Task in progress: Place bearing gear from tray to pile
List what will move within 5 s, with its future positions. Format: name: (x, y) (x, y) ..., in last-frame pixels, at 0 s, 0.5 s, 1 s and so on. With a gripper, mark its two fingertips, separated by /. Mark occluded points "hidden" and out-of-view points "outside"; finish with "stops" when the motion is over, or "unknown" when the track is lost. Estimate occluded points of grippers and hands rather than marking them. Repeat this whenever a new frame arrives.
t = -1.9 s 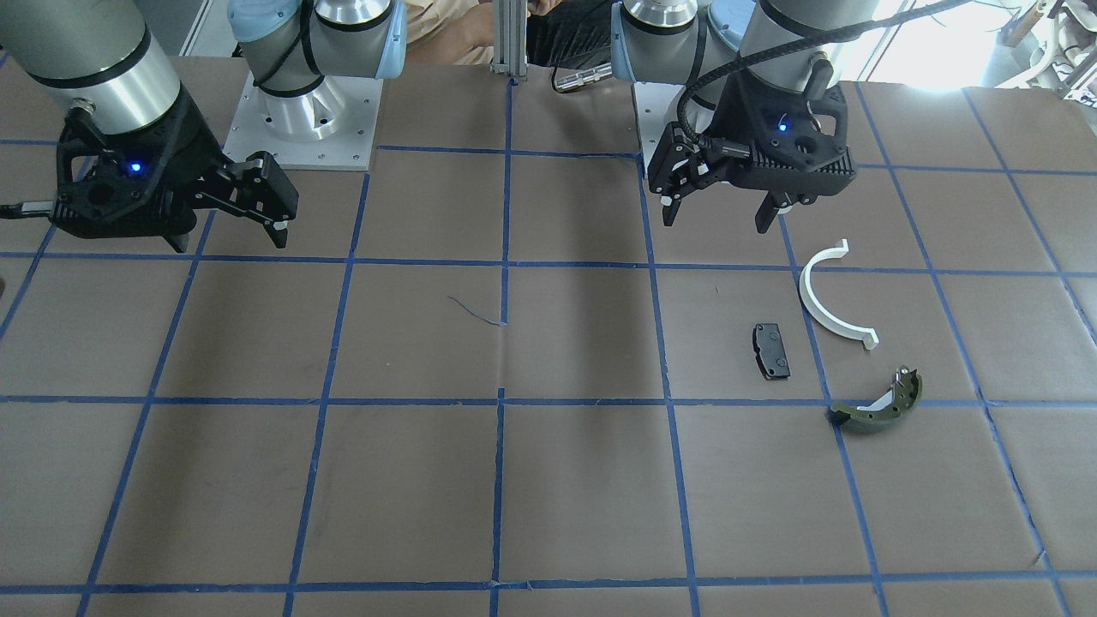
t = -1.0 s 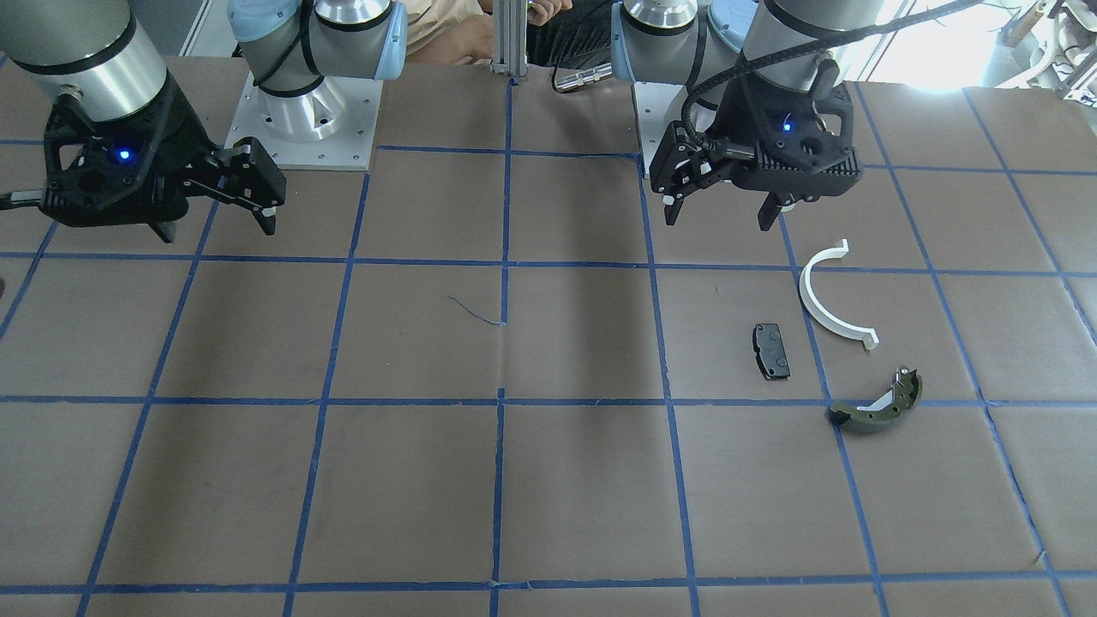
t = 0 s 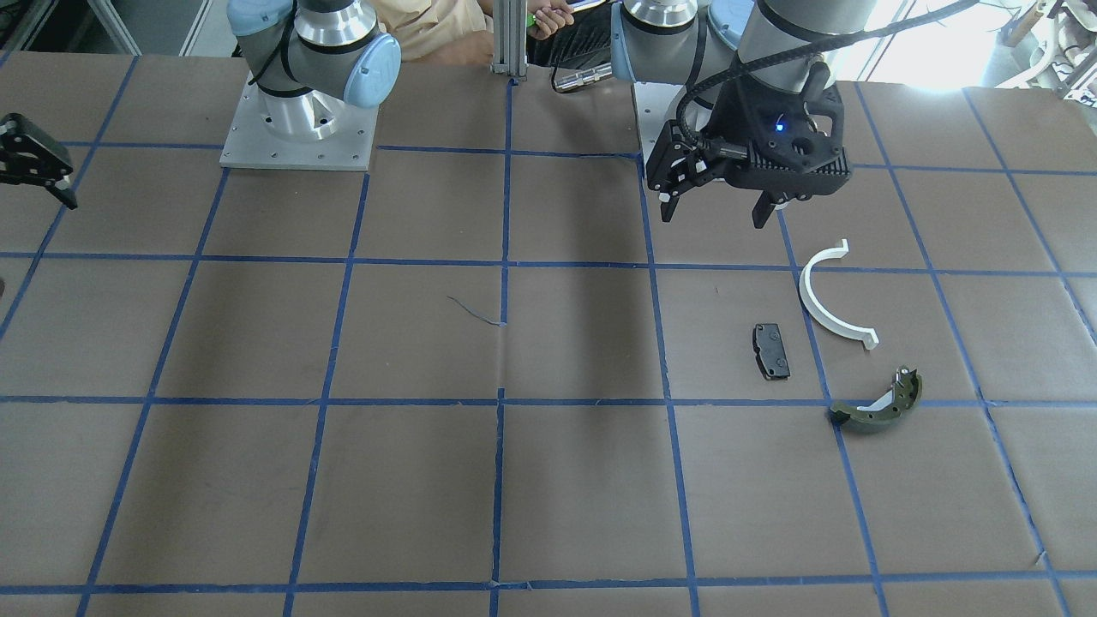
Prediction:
robot's left gripper: (751, 222)/(668, 216) (751, 222)/(668, 217) (757, 223)/(674, 219) (768, 226)/(685, 222) (765, 222)/(682, 220) (760, 213)/(679, 215) (765, 207)/(684, 209) stops
robot's right gripper: (55, 208)/outside outside outside outside outside stops

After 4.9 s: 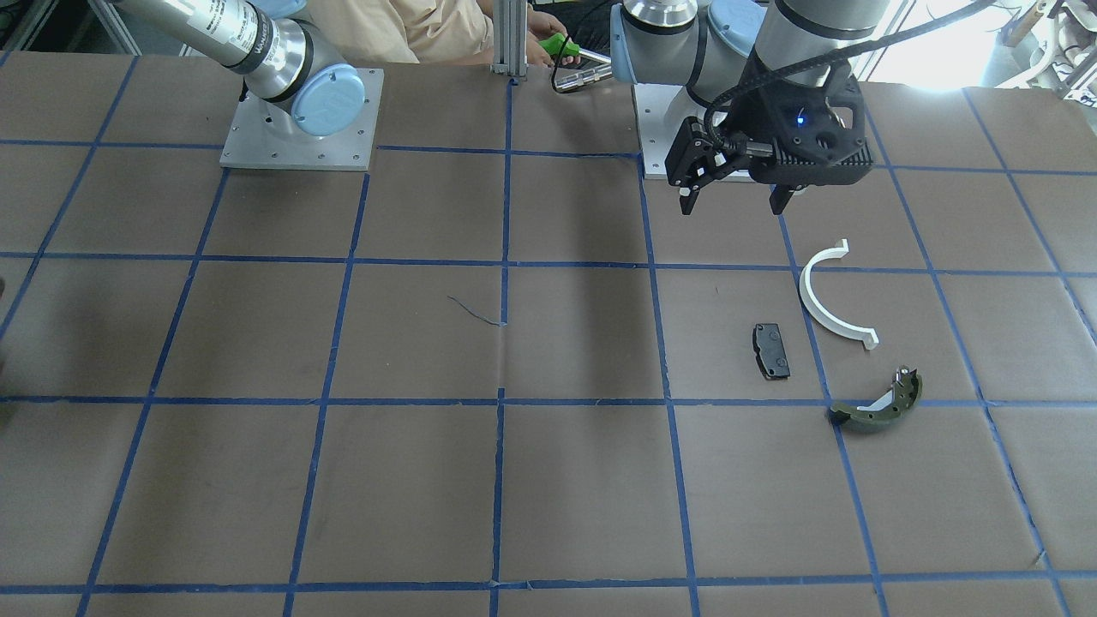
robot's left gripper: (770, 208)/(688, 209) (772, 209)/(690, 210) (772, 210)/(690, 211) (773, 212)/(691, 213) (774, 212)/(692, 213) (775, 213)/(693, 214) (776, 217)/(693, 218) (776, 232)/(693, 232) (726, 274)/(646, 270) (636, 338)/(567, 332) (589, 358)/(528, 352)
robot's right gripper: outside outside outside (109, 355)/(88, 359) (341, 349)/(323, 350) (480, 346)/(465, 346) (530, 332)/(515, 331) (531, 341)/(486, 340) (397, 336)/(326, 342) (301, 277)/(216, 282) (291, 221)/(201, 221)

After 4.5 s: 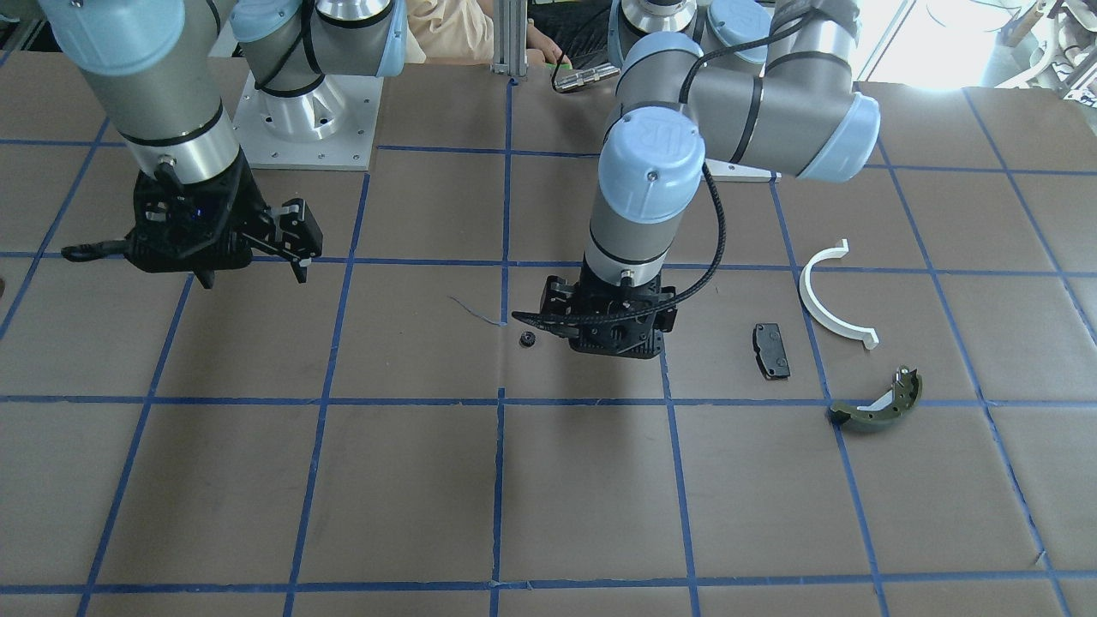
robot's left gripper: (633, 339)/(565, 333) (588, 358)/(527, 352) (571, 348)/(513, 341) (563, 348)/(506, 343) (557, 345)/(505, 341) (544, 339)/(503, 335) (532, 336)/(516, 335) (554, 351)/(539, 351) (638, 365)/(623, 364) (753, 350)/(737, 349) (817, 349)/(801, 348)
robot's right gripper: (300, 274)/(215, 279) (291, 221)/(201, 221) (305, 212)/(219, 212) (304, 212)/(217, 214) (304, 214)/(218, 215) (304, 214)/(217, 216) (304, 212)/(216, 217) stops

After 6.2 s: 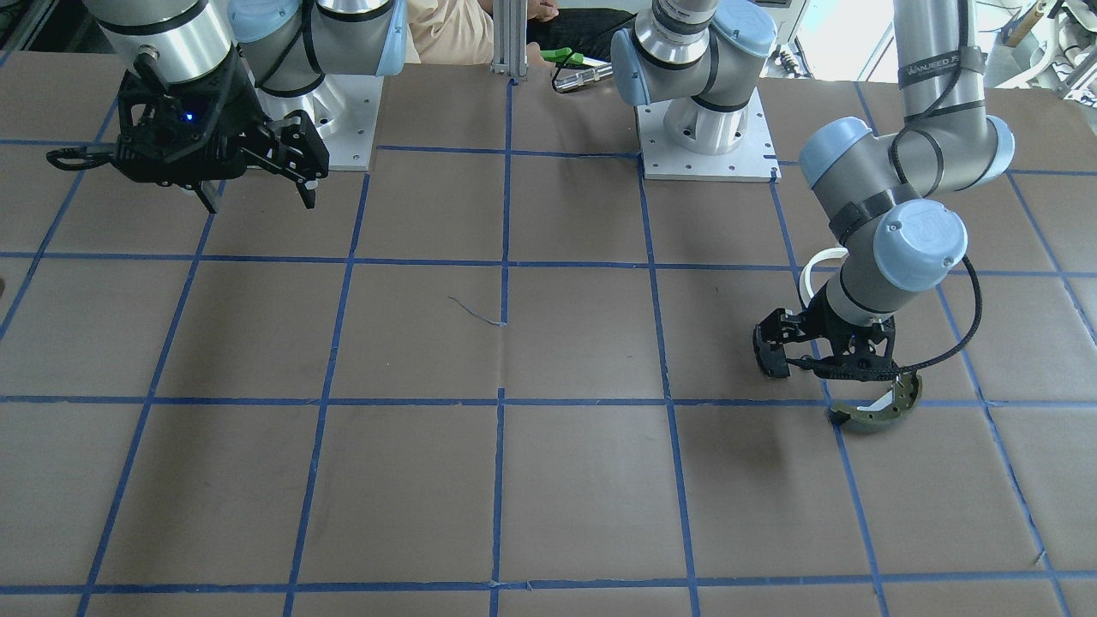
robot's left gripper: (837, 346)/(776, 345) (797, 324)/(734, 322) (775, 275)/(708, 272) (763, 235)/(690, 234) (765, 234)/(681, 233) (756, 234)/(672, 231) stops
robot's right gripper: (309, 204)/(222, 209) (311, 204)/(225, 209) (311, 207)/(225, 211) (310, 208)/(224, 213) (310, 211)/(223, 215) (309, 211)/(223, 215) (266, 217)/(177, 225) (73, 245)/outside outside outside outside

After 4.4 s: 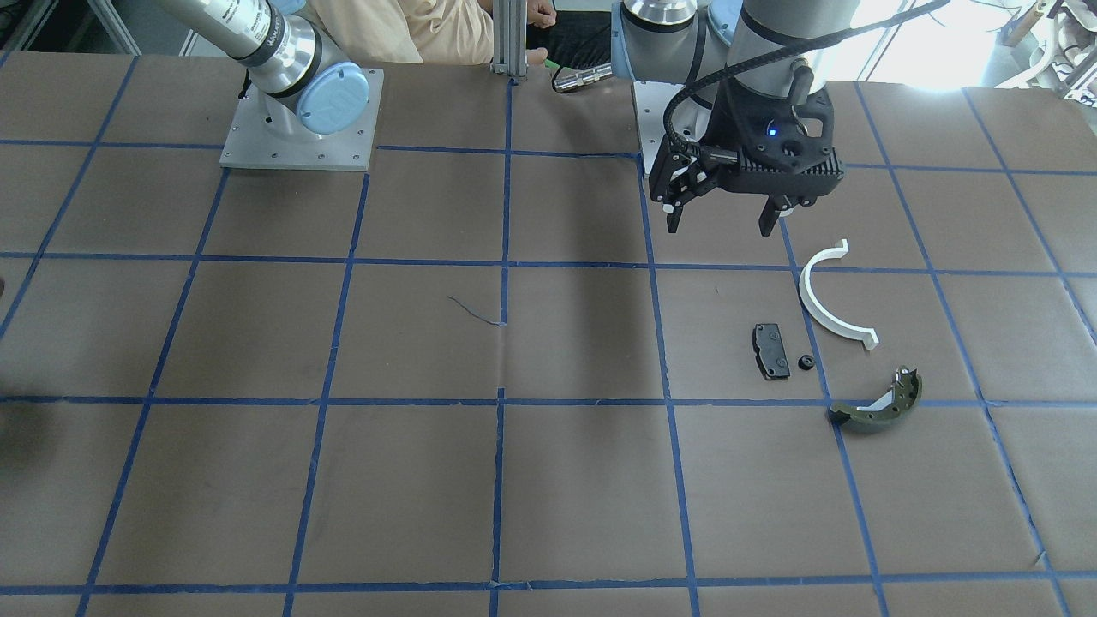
robot's right gripper: outside outside outside outside outside outside outside outside (194, 404)/(173, 405) (423, 388)/(405, 387) (529, 375)/(514, 374)

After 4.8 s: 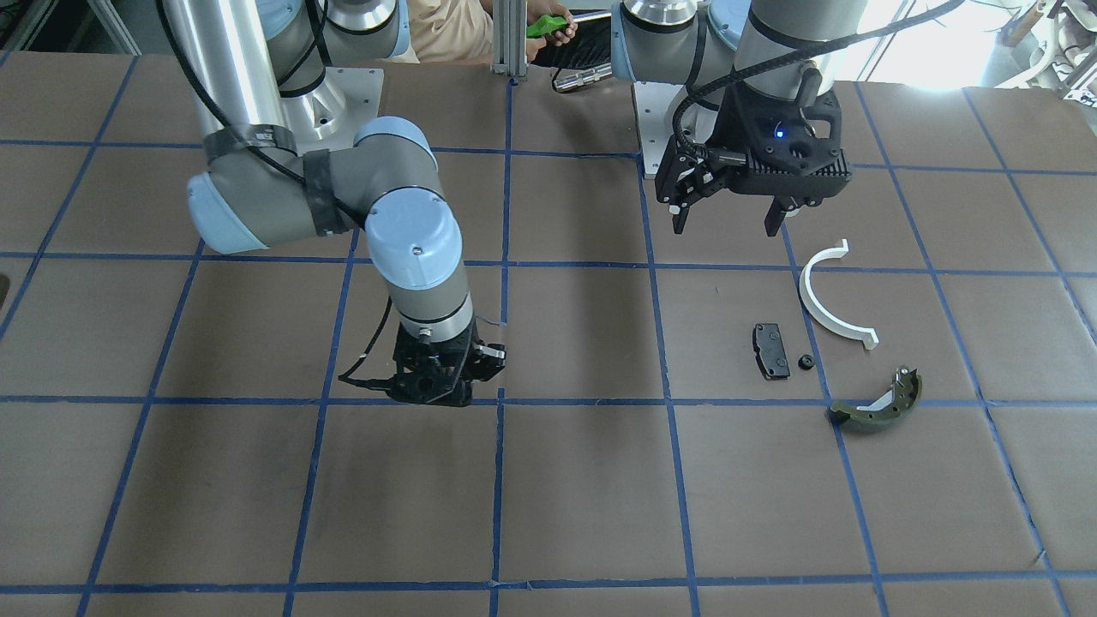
robot's left gripper: (765, 231)/(681, 229) (765, 233)/(681, 230) (763, 246)/(681, 243) (726, 308)/(651, 304) (638, 346)/(572, 342) (600, 360)/(539, 356) (586, 366)/(528, 361) (583, 370)/(528, 365) (563, 372)/(544, 370) (587, 384)/(573, 383) (688, 380)/(674, 378)
robot's right gripper: (499, 383)/(482, 382) (552, 358)/(537, 357) (564, 356)/(526, 354) (441, 364)/(370, 366) (326, 292)/(244, 293) (294, 247)/(201, 250) (281, 234)/(183, 239) (282, 210)/(183, 219) (293, 211)/(200, 217) stops

